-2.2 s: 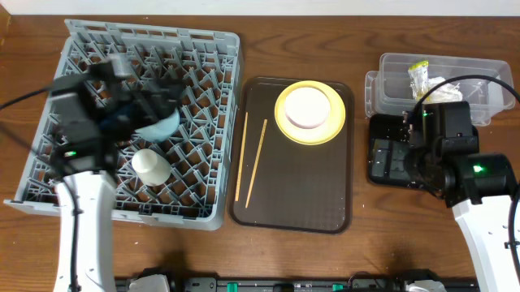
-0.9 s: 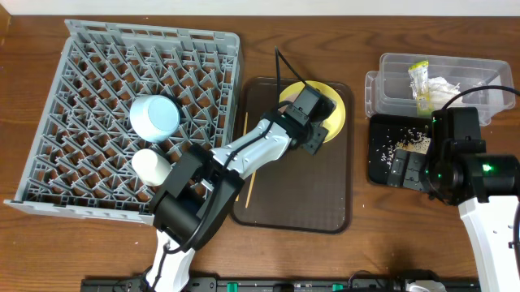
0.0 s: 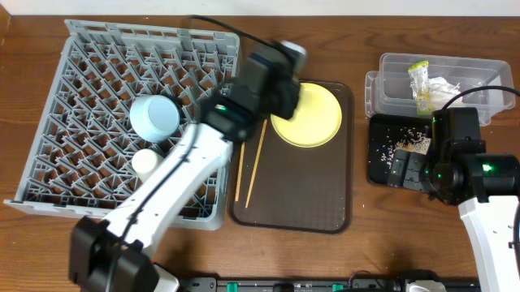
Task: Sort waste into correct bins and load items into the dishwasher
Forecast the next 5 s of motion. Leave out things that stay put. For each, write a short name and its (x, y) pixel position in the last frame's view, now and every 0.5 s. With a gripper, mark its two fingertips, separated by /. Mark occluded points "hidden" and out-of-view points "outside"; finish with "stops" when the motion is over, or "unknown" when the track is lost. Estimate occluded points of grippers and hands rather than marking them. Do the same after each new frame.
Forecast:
pale pink bowl: hidden (214, 72) (195, 89) (189, 99) (188, 99) (188, 99) (188, 99) (188, 99) (188, 99) hidden hidden
wooden chopstick: (256, 163) (256, 163) (256, 163) (256, 163) (256, 163) (257, 163) (261, 165) (259, 153) (240, 135) (212, 140) hidden
robot's left gripper: (296, 85)/(297, 85) (227, 67)/(228, 66) (189, 77)/(190, 70) (169, 80)/(172, 62) (220, 122)/(254, 119) (251, 158)/(285, 163) (259, 166)/(276, 168) (260, 167)/(261, 167) (230, 136)/(231, 136) (211, 132)/(220, 133) (232, 138)/(250, 138)

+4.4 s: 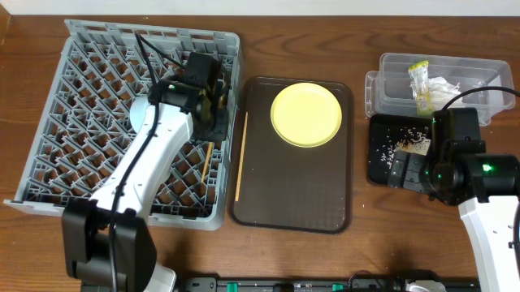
wooden chopstick: (241, 157) (241, 157) (241, 157) (242, 157) (244, 157) (247, 158) (249, 159) (245, 161) (222, 146) (211, 145) (211, 148)
robot's left gripper: (212, 131)/(218, 132) (220, 134)/(238, 133) (246, 155)/(264, 155) (245, 163)/(262, 163) (245, 164)/(261, 164) (246, 168)/(254, 168) (250, 171)/(256, 171) (252, 175)/(253, 175) (210, 141)/(212, 141) (206, 137)/(223, 138) (288, 117)/(313, 132)

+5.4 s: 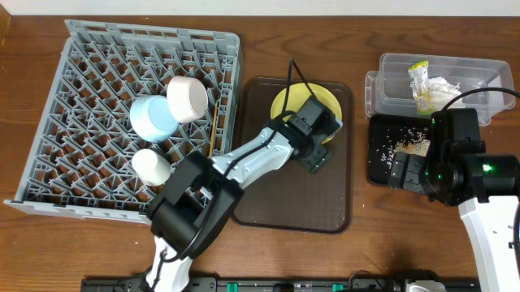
yellow plate: (306, 114) (297, 124) (287, 133) (279, 136) (273, 116) (251, 101) (224, 101) (222, 108) stops
robot's left gripper: (310, 142)/(329, 160) (294, 170)/(305, 177) (305, 163)/(317, 171) (310, 164)/(310, 165) (320, 151)/(321, 151) (273, 106)/(274, 106) (234, 90)/(234, 89) (209, 88)/(219, 80) (174, 127)/(203, 117) (160, 178)/(194, 170) (146, 193)/(188, 190)
robot's right gripper: (395, 174)/(441, 186) (395, 174)/(441, 186) (395, 174)/(441, 186) (395, 174)/(441, 186) (395, 174)/(441, 186) (395, 174)/(441, 186) (395, 174)/(441, 186) (395, 174)/(441, 186) (373, 113)/(417, 116) (363, 153)/(404, 156) (384, 178)/(429, 182)

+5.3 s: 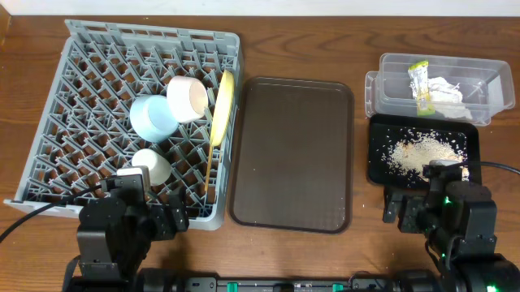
robot's left gripper: (145, 195)/(187, 192) (145, 195)/(188, 192) (144, 196)/(189, 192) (144, 196)/(189, 192) (144, 196)/(189, 192) (143, 196)/(188, 193) (155, 185)/(196, 184) (154, 164)/(195, 165) stops
robot's right gripper: (386, 188)/(432, 192) (387, 191)/(433, 195) (388, 164)/(434, 164) (375, 167)/(417, 166) stops

